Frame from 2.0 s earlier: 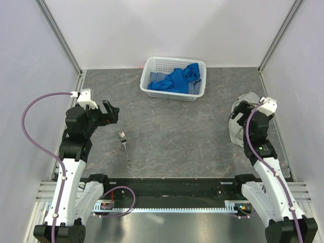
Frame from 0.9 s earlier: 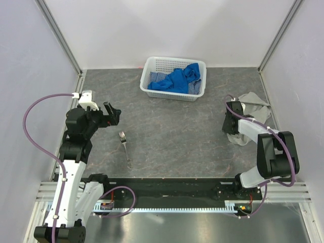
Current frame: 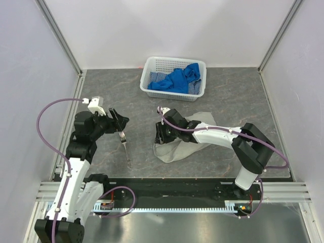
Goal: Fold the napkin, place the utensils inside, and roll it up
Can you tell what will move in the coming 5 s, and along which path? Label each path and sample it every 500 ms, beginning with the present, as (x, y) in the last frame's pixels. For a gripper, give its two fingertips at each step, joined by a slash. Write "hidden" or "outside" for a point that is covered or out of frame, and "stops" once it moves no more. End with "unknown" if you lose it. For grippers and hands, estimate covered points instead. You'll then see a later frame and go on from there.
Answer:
grey cloth napkin: (184, 137) (184, 137) (184, 137) (185, 135) (186, 129) (187, 123) (190, 101) (163, 126) (161, 128) stops
robot's left gripper: (117, 120)/(128, 118) (153, 127)/(165, 129) (173, 116)/(181, 120) (177, 122)/(179, 124) (179, 118)/(179, 118) (171, 112)/(171, 112) (121, 92)/(121, 92) (121, 116)/(121, 116) (121, 123)/(121, 123) stops
robot's right gripper: (156, 141)/(160, 140) (192, 125)/(203, 125) (201, 132)/(212, 134) (202, 135)/(213, 136) (200, 139)/(212, 140) (206, 131)/(206, 131) (233, 92)/(233, 92) (214, 130)/(227, 132) (201, 134)/(212, 135) (176, 116)/(186, 116) (163, 119)/(173, 117)

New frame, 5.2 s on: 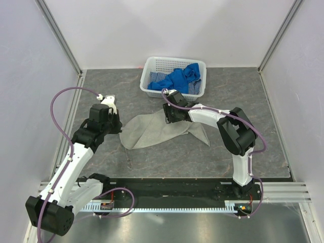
grey cloth napkin: (161, 128) (160, 128) (159, 133) (159, 134) (159, 134) (159, 134) (162, 127) (167, 114) (166, 108) (167, 99) (187, 58)
robot's left gripper: (121, 124)/(121, 124) (121, 124)/(121, 124) (120, 125)/(120, 125) (121, 125)/(121, 125) (121, 125)/(121, 125) (121, 125)/(121, 125) (120, 118)/(120, 118) (107, 74)/(107, 74) (74, 53)/(74, 53) (119, 38)/(119, 38) (109, 7)/(109, 7)
robot's right gripper: (167, 121)/(172, 119) (177, 127)/(177, 127) (183, 151)/(193, 147) (177, 141)/(184, 139) (176, 141)/(181, 140) (178, 140)/(178, 140) (183, 125)/(183, 125) (210, 78)/(210, 78) (255, 52)/(255, 52) (232, 39)/(232, 39) (276, 2)/(276, 2)

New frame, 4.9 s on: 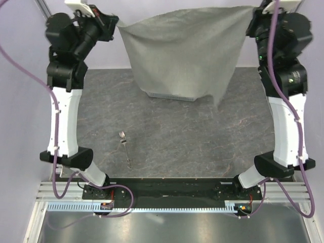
grey cloth napkin: (185, 52) (191, 72) (196, 84) (220, 81) (243, 82) (215, 121) (206, 130) (202, 133) (190, 137) (183, 140) (183, 141)
robot's left gripper: (117, 16)/(117, 16) (107, 36)/(107, 36) (127, 35)/(127, 35) (182, 26)/(182, 26) (178, 67)/(178, 67) (154, 121)/(154, 121) (142, 126)/(142, 126) (139, 112)/(139, 112) (138, 101)/(138, 101) (133, 101)/(142, 98) (137, 100)/(150, 97)
robot's right gripper: (257, 7)/(257, 7) (289, 35)/(289, 35) (270, 43)/(270, 43) outside (310, 79)/(310, 79) (250, 116)/(250, 116) (213, 136)/(213, 136) (176, 163)/(176, 163) (147, 173)/(147, 173) (141, 176)/(149, 166) (180, 131)/(192, 129)

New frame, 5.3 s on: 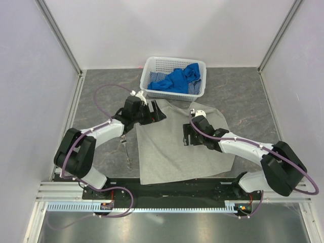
grey cloth napkin: (182, 142) (175, 144) (170, 145) (170, 145) (170, 145) (171, 143) (170, 142) (169, 138) stops
robot's left gripper: (154, 119)/(165, 116) (161, 128)/(171, 124) (155, 137)/(165, 133) (154, 138)/(164, 134) (155, 138)/(165, 135) (155, 138)/(165, 135) (156, 139)/(165, 135) (151, 126)/(159, 121) (156, 125)/(166, 121) (157, 133)/(167, 129) (157, 133)/(165, 129)
robot's right gripper: (184, 140)/(196, 138) (168, 149)/(179, 147) (186, 116)/(200, 117) (200, 117)/(209, 117) (194, 118)/(203, 118) (202, 117)/(202, 117) (211, 116)/(214, 117) (206, 128)/(214, 130) (201, 150)/(209, 152) (204, 166)/(211, 167) (205, 164)/(205, 164)

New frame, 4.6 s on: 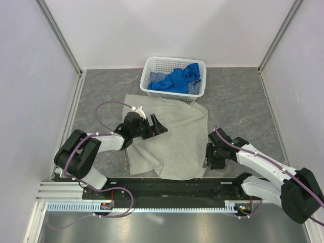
robot's left gripper: (157, 133)/(167, 130) (157, 133)/(165, 129) (157, 134)/(165, 130) (156, 131)/(165, 129) (154, 131)/(165, 130) (153, 137)/(164, 137) (150, 141)/(161, 140) (149, 138)/(161, 137) (150, 127)/(163, 127) (146, 120)/(159, 121) (139, 120)/(151, 121)
robot's right gripper: (203, 166)/(210, 168) (206, 160)/(206, 160) (206, 155)/(212, 156) (185, 127)/(191, 128) (186, 135)/(192, 135) (199, 118)/(205, 119) (192, 109)/(197, 110) (196, 108)/(202, 109) (207, 106)/(213, 107) (213, 103)/(220, 104) (211, 105)/(217, 105)

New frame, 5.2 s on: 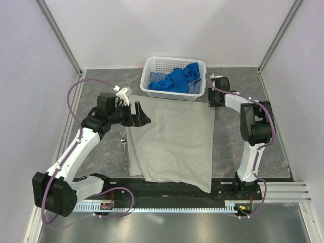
grey cloth napkin: (171, 141) (173, 139) (180, 138) (179, 139) (175, 142) (169, 149) (166, 151) stops
robot's left gripper: (138, 120)/(150, 120) (136, 119)/(148, 119) (135, 120)/(147, 120) (135, 120)/(147, 120) (135, 120)/(147, 120) (130, 120)/(143, 120) (116, 121)/(131, 118) (114, 121)/(128, 118) (115, 122)/(129, 118) (119, 106)/(132, 102) (130, 102)/(138, 99)
robot's right gripper: (210, 105)/(216, 104) (214, 100)/(214, 100) (219, 92)/(219, 92) (217, 102)/(217, 102) (191, 116)/(191, 116) (150, 146)/(150, 146) (136, 164)/(136, 164) (129, 172)/(129, 172) (128, 176)/(135, 168) (163, 139)/(172, 132) (179, 139)/(188, 133)

